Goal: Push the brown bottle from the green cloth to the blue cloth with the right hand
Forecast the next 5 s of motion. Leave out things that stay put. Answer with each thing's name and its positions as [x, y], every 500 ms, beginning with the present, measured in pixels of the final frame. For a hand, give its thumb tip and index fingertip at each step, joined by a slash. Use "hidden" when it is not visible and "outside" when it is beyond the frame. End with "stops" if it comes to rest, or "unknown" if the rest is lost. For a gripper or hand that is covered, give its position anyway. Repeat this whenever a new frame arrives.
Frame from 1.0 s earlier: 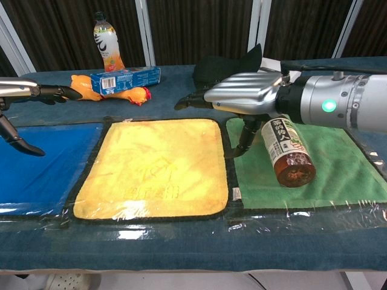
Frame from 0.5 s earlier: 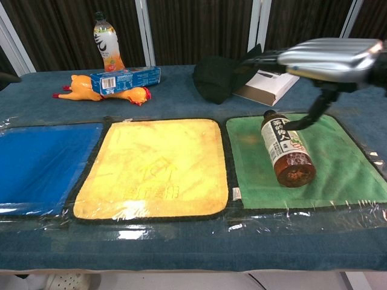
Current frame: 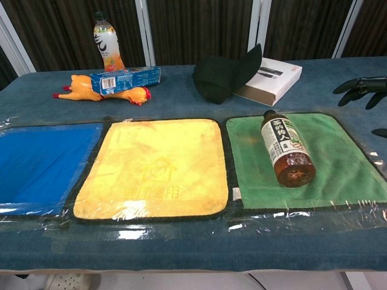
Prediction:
brown tea bottle: [287, 149] [287, 149] [287, 149] [272, 149] [243, 150] [212, 151] [183, 151] [152, 150] [119, 150] [96, 149] [99, 149]
right robot hand: [372, 132]/[333, 92] [365, 135]/[323, 108] [339, 135]/[304, 118] [315, 134]/[285, 120] [283, 135]/[255, 119] [247, 138]/[223, 120] [211, 138]/[192, 119] [177, 146]/[162, 124] [141, 153]/[131, 129] [96, 147]/[89, 120] [120, 138]/[111, 109]

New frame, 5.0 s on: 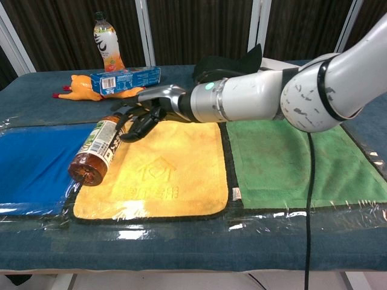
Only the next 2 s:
brown tea bottle: [99, 149] [94, 149] [69, 149] [63, 148] [62, 148]
right robot hand: [120, 138]/[111, 109] [114, 151]/[108, 121] [84, 159]/[81, 127] [71, 156]/[67, 123] [172, 130]/[151, 87]

